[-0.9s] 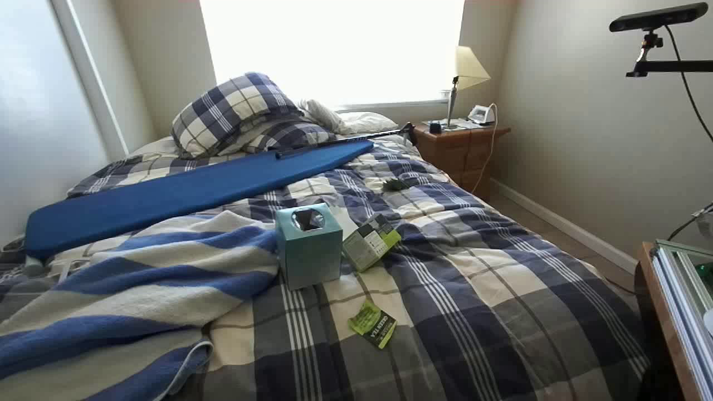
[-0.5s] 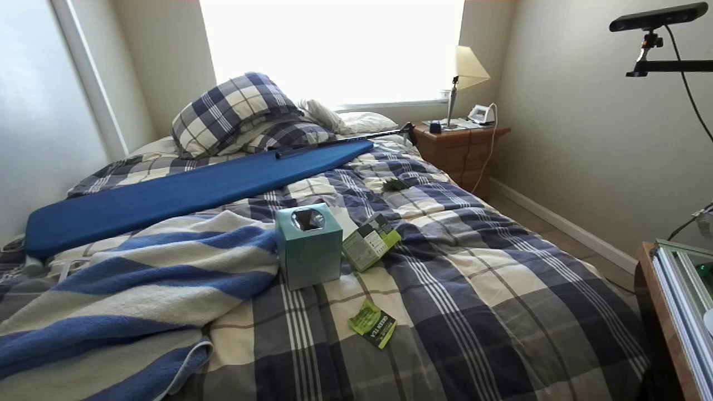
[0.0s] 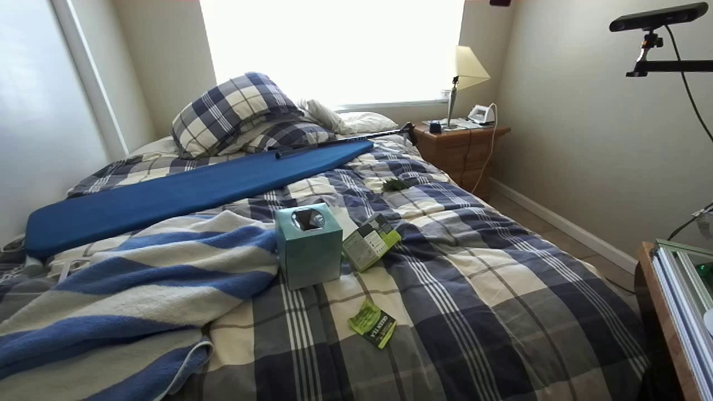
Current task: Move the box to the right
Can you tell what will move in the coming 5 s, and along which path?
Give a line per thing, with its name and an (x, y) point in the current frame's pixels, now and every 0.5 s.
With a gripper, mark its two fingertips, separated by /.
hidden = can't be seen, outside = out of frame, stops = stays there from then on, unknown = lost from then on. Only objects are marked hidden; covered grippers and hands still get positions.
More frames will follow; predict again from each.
green and white open carton: (368, 241) (368, 241) (368, 241) (368, 241) (368, 241) (368, 241) (368, 241) (368, 241) (368, 241) (368, 237) (367, 216)
gripper: (498, 4)/outside (470, 85)/(436, 87) (449, 142)/(409, 148) (430, 173)/(390, 177) (428, 174)/(388, 177) (423, 188)/(385, 192) (405, 207)/(371, 211) (395, 214)/(363, 217) (395, 223)/(377, 227) (386, 222)/(385, 222) (384, 211)/(384, 211)

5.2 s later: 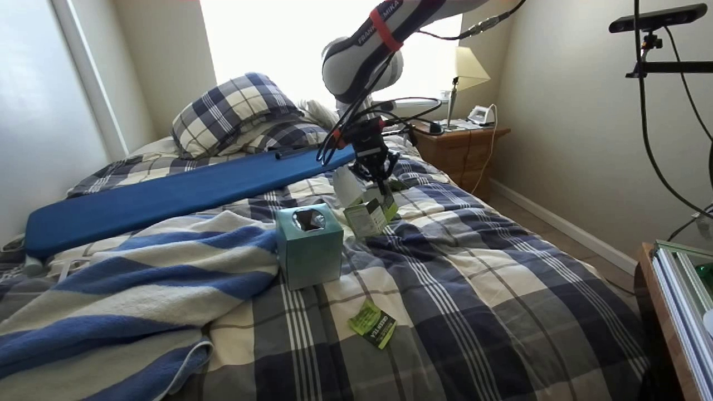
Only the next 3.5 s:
green and white open carton: (367, 207) (357, 180) (345, 168) (344, 168) (328, 172) (323, 182) stops
gripper: (386, 193)/(386, 193) (382, 169)/(382, 169) (364, 163)/(363, 163) (363, 164)/(363, 164) (345, 169)/(345, 169) (339, 184)/(339, 184) (341, 183)/(333, 178) (333, 158)/(311, 148)

